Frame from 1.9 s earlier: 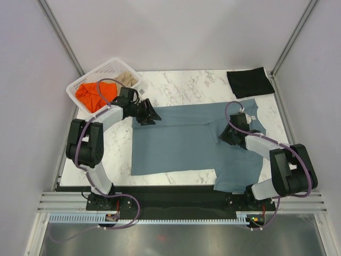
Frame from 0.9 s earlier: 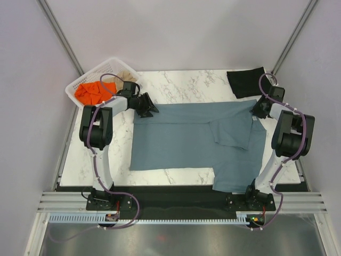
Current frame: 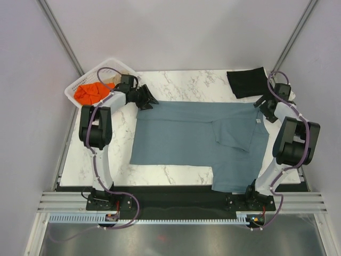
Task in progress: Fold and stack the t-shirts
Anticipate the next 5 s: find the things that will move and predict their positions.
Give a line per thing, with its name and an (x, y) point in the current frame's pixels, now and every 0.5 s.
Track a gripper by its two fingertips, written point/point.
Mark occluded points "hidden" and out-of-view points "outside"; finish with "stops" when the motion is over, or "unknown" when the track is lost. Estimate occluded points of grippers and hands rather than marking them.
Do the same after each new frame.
blue-grey t-shirt: (203, 138) (203, 138) (203, 138) (203, 138) (203, 138) (203, 137) (204, 135) (205, 131) (205, 126) stops
robot's left gripper: (153, 107)/(158, 103) (136, 125)/(142, 119) (131, 163)/(135, 156) (130, 168)/(134, 160) (129, 162)/(129, 162) (130, 158)/(130, 158) (129, 153)/(129, 153) (130, 139)/(130, 139) (132, 129)/(132, 129) (136, 124)/(136, 124) (136, 119)/(136, 119)
robot's right gripper: (256, 107)/(267, 118) (245, 128)/(257, 141) (244, 142)/(254, 155) (243, 156)/(251, 170) (246, 170)/(246, 170) (246, 167)/(246, 167) (249, 157)/(249, 157) (251, 148)/(251, 148) (253, 134)/(253, 134) (250, 131)/(250, 131) (251, 129)/(251, 129)

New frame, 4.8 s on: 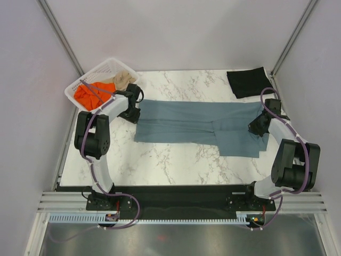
robot's left gripper: (136, 122)/(136, 122) (138, 117)/(138, 117) (134, 111)/(140, 105) (142, 126)/(149, 122) (142, 135)/(147, 132) (139, 136)/(144, 133) (161, 123)/(166, 122) (194, 146)/(198, 147) (211, 154)/(216, 154) (218, 151)/(224, 152) (221, 152)/(221, 152)
robot's right gripper: (250, 130)/(250, 130) (251, 125)/(251, 125) (247, 122)/(251, 126) (247, 127)/(251, 133) (249, 135)/(253, 139) (254, 133)/(259, 138) (247, 146)/(251, 152) (250, 153)/(253, 157) (253, 148)/(257, 153) (255, 149)/(256, 150) (255, 149)/(255, 149)

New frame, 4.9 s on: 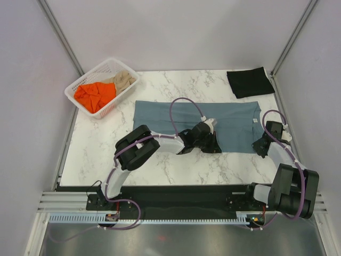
robot's left gripper: (221, 152)/(221, 152) (224, 149)/(224, 149) (227, 143)/(227, 143) (232, 126)/(232, 126) (227, 118)/(227, 118) (224, 116)/(224, 116) (225, 116)/(225, 116) (225, 116)/(225, 116) (225, 116)/(225, 116) (225, 116)/(225, 116) (221, 112)/(221, 112)
robot's right gripper: (255, 150)/(255, 150) (255, 142)/(255, 142) (253, 144)/(256, 148) (254, 141)/(259, 150) (257, 130)/(261, 137) (255, 120)/(258, 127) (253, 121)/(256, 127) (255, 122)/(258, 128) (253, 122)/(256, 129) (253, 126)/(253, 126) (253, 104)/(253, 104)

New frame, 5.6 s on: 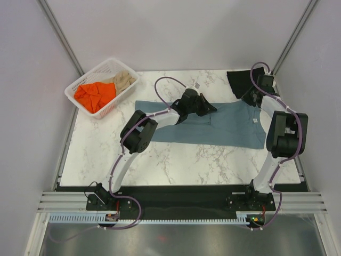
robot's left gripper: (216, 110)/(216, 110) (207, 112)/(209, 111) (193, 112)/(195, 112) (165, 133)/(167, 133) (160, 137)/(163, 136) (142, 134)/(147, 131) (133, 141)/(138, 139) (137, 143)/(137, 143) (134, 144)/(140, 141) (136, 139)/(140, 137) (138, 137)/(138, 137)
robot's right gripper: (243, 99)/(243, 99) (242, 93)/(247, 97) (244, 120)/(249, 124) (253, 140)/(257, 144) (261, 141)/(265, 145) (263, 130)/(267, 134) (258, 129)/(262, 133) (258, 136)/(261, 139) stops

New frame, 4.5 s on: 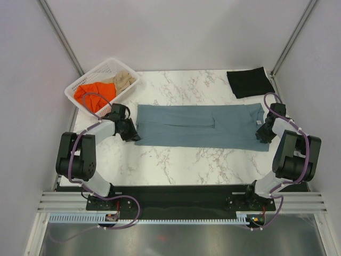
blue-grey t-shirt: (202, 126) (202, 126) (202, 126) (202, 126) (202, 127) (202, 128) (198, 129) (193, 130) (192, 130) (191, 131) (181, 128)
robot's left gripper: (137, 139)/(139, 138) (138, 139)/(138, 139) (135, 134)/(140, 132) (137, 137)/(140, 135) (139, 136)/(139, 136) (138, 141)/(138, 141) (136, 150)/(136, 150) (133, 154)/(133, 154) (121, 149)/(127, 143) (122, 121)/(129, 115) (120, 120)/(128, 114)
robot's right gripper: (259, 139)/(262, 141) (259, 139)/(262, 141) (259, 139)/(262, 141) (259, 139)/(262, 141) (260, 139)/(262, 141) (260, 139)/(262, 141) (251, 130)/(254, 132) (250, 128)/(254, 130) (242, 113)/(249, 120) (229, 112)/(236, 119) (212, 100)/(220, 105)

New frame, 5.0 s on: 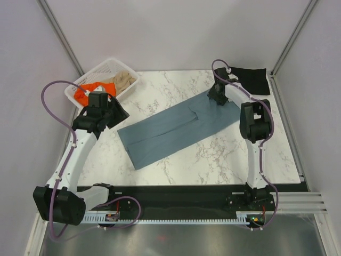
blue-grey t-shirt: (180, 127) (172, 118) (172, 118) (173, 119) (177, 121) (178, 120) (178, 120) (178, 120) (178, 120) (183, 124) (189, 128)
robot's left gripper: (120, 120)/(128, 114) (132, 129)/(139, 124) (139, 143)/(147, 139) (147, 153)/(155, 149) (155, 160)/(162, 156) (155, 143)/(164, 139) (137, 131)/(145, 126) (139, 131)/(146, 126) (142, 133)/(149, 128) (152, 153)/(160, 149) (154, 169)/(162, 167)
robot's right gripper: (211, 99)/(219, 104) (192, 85)/(199, 89) (213, 76)/(218, 80) (220, 92)/(225, 96) (223, 88)/(223, 88) (215, 80)/(218, 83) (203, 114)/(210, 119) (180, 160)/(189, 162) (182, 171)/(182, 171) (208, 175)/(210, 176) (208, 174)/(212, 175)

